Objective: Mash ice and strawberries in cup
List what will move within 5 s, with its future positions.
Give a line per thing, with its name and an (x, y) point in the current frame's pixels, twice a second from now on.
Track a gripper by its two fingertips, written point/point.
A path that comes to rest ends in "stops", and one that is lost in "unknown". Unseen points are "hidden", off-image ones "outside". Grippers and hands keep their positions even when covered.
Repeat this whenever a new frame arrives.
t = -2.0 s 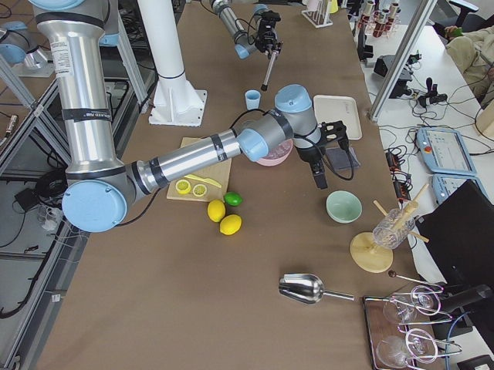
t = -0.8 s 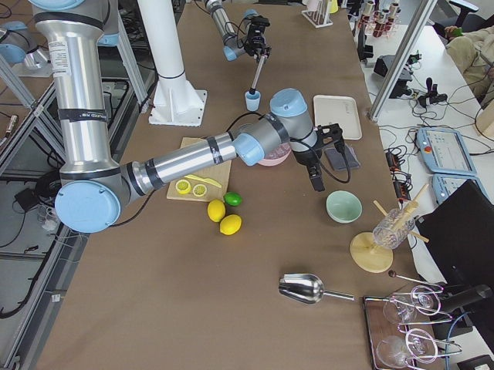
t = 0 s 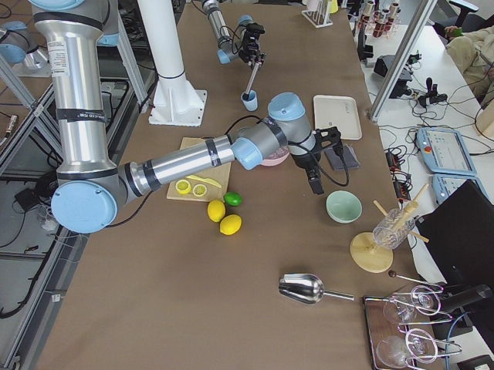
metal muddler with black tip: (252, 80) (252, 79) (255, 77) (258, 75) (259, 76) (260, 78) (262, 78) (264, 74) (267, 71) (273, 64) (288, 47)
robot's left gripper: (256, 71)/(251, 70) (256, 70)/(251, 69) (260, 65)/(255, 65) (263, 65)/(258, 64) (263, 66)/(258, 66) (264, 68)/(259, 68) (264, 71)/(259, 71) (264, 72)/(259, 72) (269, 68)/(264, 67) (283, 50)/(278, 49) (305, 35)/(301, 34)

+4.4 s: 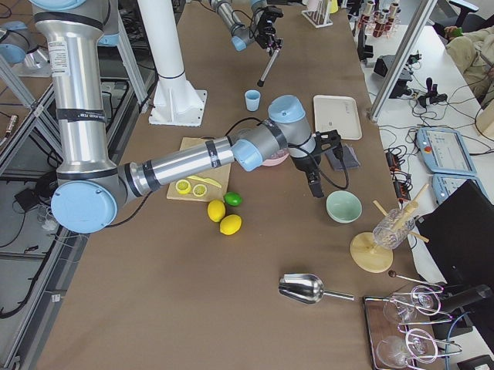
metal muddler with black tip: (269, 68) (284, 51) (299, 34) (312, 21) hidden hidden hidden hidden hidden hidden hidden
robot's left gripper: (278, 55)/(273, 54) (301, 38)/(296, 37) (314, 30)/(311, 30) (325, 13)/(323, 13) outside outside outside outside outside (311, 0)/(311, 1) (304, 7)/(304, 8)
robot's right gripper: (316, 174)/(321, 196) (315, 174)/(320, 196) (315, 174)/(319, 196) (315, 175)/(320, 196) (315, 176)/(319, 197) (313, 176)/(317, 198) (310, 178)/(313, 200) (309, 178)/(313, 199) (309, 175)/(313, 197) (307, 173)/(311, 194) (306, 171)/(311, 191)

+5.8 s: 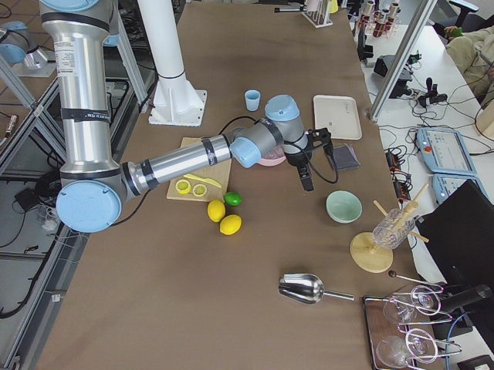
metal muddler with black tip: (290, 10) (286, 13) (282, 15) (280, 17) (277, 18) (277, 19) (278, 20) (278, 21) (278, 23) stops
robot's left gripper: (298, 13)/(298, 14) (295, 17)/(295, 18) (288, 19)/(287, 21) (284, 19)/(283, 21) (284, 22)/(283, 24) (285, 24)/(284, 26) (285, 25)/(284, 28) (286, 24)/(286, 27) (286, 25)/(285, 27) (286, 24)/(286, 28) (291, 16)/(290, 24)
robot's right gripper: (305, 168)/(310, 188) (303, 166)/(309, 186) (303, 166)/(308, 186) (302, 165)/(308, 185) (301, 164)/(307, 184) (301, 164)/(307, 184) (301, 164)/(307, 184) (300, 165)/(306, 184) (300, 165)/(306, 185) (298, 165)/(304, 185) (296, 162)/(302, 182)

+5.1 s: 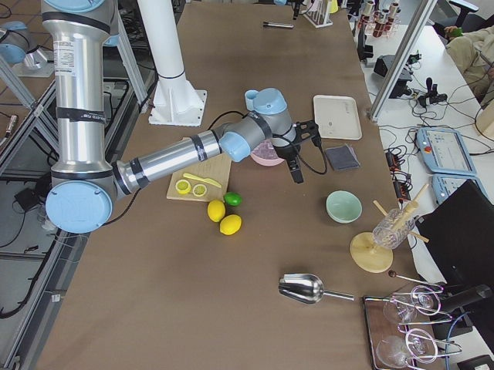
robot's left gripper: (293, 13)/(291, 22) (303, 3)/(302, 12) outside/(313, 3) outside outside outside outside/(320, 7) (315, 0)/(315, 9) outside/(312, 7) outside/(313, 4) outside/(314, 3)
robot's right gripper: (295, 162)/(301, 182) (293, 166)/(298, 186) (291, 171)/(296, 192) (295, 173)/(299, 194) (302, 172)/(305, 193) (306, 188)/(311, 210) (311, 207)/(317, 231) (317, 209)/(324, 233) (321, 208)/(328, 232) stops

